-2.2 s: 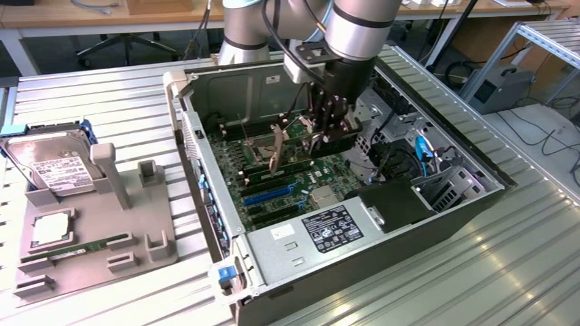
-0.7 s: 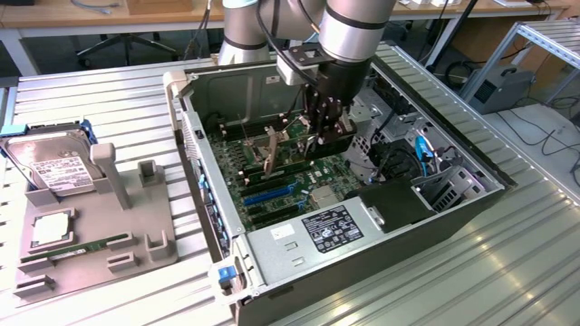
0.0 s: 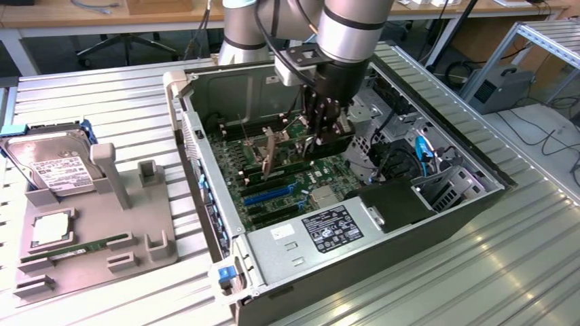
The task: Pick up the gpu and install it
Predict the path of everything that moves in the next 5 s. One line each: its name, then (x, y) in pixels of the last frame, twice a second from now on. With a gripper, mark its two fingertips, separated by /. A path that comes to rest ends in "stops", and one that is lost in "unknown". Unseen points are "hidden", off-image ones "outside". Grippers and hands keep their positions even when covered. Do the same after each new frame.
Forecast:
graphics card with metal bracket: (310, 148) (307, 149) (304, 149) (303, 150) (301, 150) (300, 150) (299, 151) (298, 151) (297, 152) stops
gripper: (359, 145)/(363, 152) (358, 145)/(362, 152) (353, 147)/(357, 154) (353, 147)/(356, 154) (351, 148)/(355, 154) (349, 148)/(353, 155) (349, 148)/(352, 155) (347, 149)/(351, 156) (346, 149)/(350, 156) stops

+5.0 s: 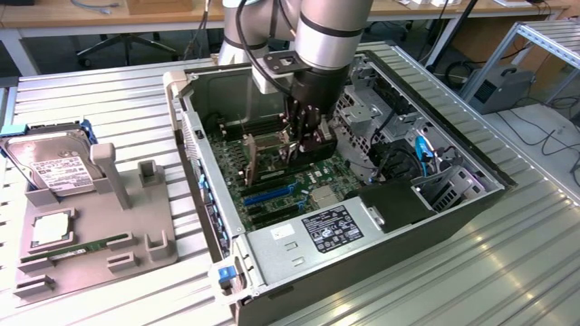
graphics card with metal bracket: (294, 153) (291, 154) (289, 155) (287, 156) (285, 157) (284, 158) (282, 158) (281, 160) stops
gripper: (342, 150)/(346, 157) (340, 150)/(344, 157) (338, 151)/(342, 158) (336, 152)/(340, 159) (334, 152)/(338, 159) (332, 153)/(336, 160) (331, 154)/(334, 161) (330, 155)/(334, 162) stops

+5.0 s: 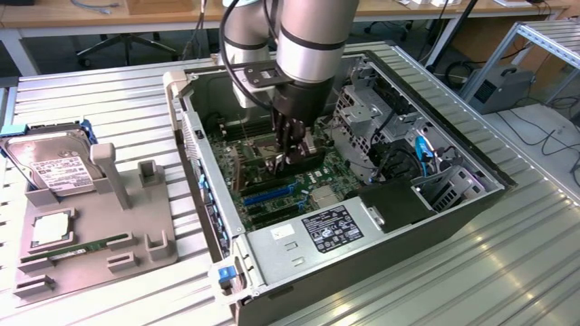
graphics card with metal bracket: (280, 163) (279, 164) (278, 166) (277, 167) (276, 168) (275, 168) (275, 168) (274, 169) (272, 170) stops
gripper: (329, 159)/(333, 166) (328, 160)/(331, 168) (326, 161)/(330, 169) (325, 162)/(329, 170) (325, 163)/(328, 170) (325, 164)/(328, 171) (324, 164)/(328, 171) (322, 165)/(326, 172) (320, 166)/(324, 173) stops

